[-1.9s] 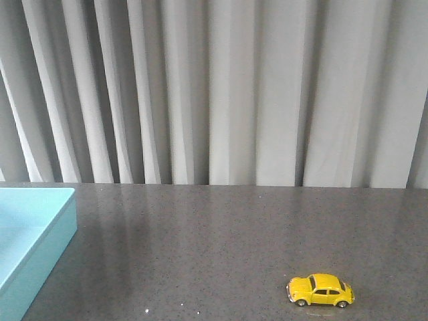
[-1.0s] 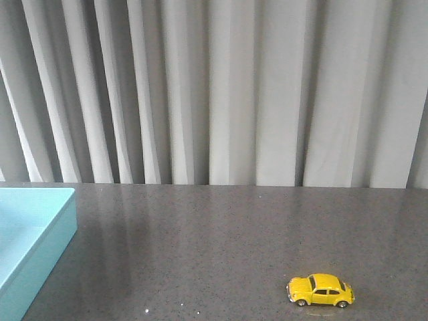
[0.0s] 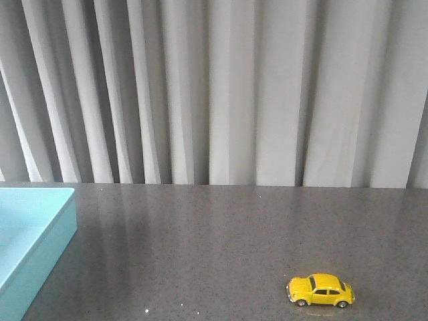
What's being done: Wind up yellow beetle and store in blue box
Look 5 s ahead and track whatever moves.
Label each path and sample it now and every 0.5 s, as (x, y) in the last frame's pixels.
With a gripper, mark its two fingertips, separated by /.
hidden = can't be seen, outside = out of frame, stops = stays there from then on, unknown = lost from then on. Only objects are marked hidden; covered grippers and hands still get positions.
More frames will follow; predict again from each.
yellow toy beetle car: (320, 290) (320, 290) (320, 290) (320, 290) (320, 290) (320, 290) (320, 290) (317, 290) (314, 290) (339, 289) (388, 288)
robot's right gripper: outside outside outside outside outside (351, 284)/(394, 284) (319, 269)/(355, 269) (308, 277)/(341, 277) (305, 286)/(338, 287) (334, 283)/(367, 286) (388, 284)/(422, 287)

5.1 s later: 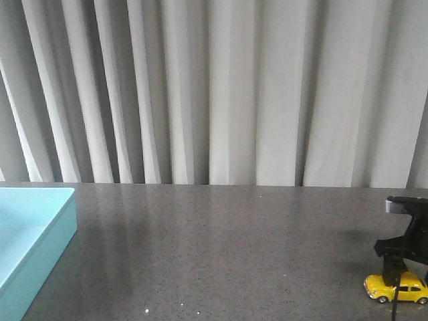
yellow toy beetle car: (399, 288) (329, 285) (259, 282) (178, 278) (85, 273) stops
robot's left gripper: outside outside outside outside outside outside outside (6, 207)/(37, 228) (79, 228)/(87, 255) (91, 257)/(94, 282) (91, 268)/(94, 292)
robot's right gripper: (397, 284)/outside (410, 281)/outside (407, 213)/outside (377, 183)/(419, 180) outside outside stops

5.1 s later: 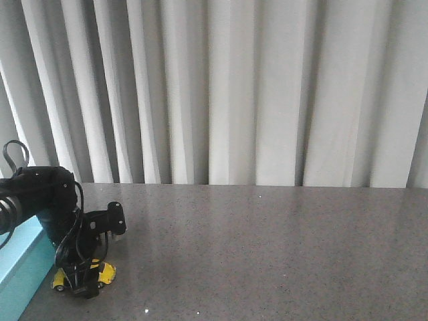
yellow toy beetle car: (84, 275) (84, 279) (100, 197) hidden hidden hidden (1, 265) stops
robot's left gripper: (91, 269)/(93, 292) (93, 272)/(95, 289) (102, 186)/(112, 199) outside/(5, 169) outside outside outside outside/(19, 199) outside outside outside

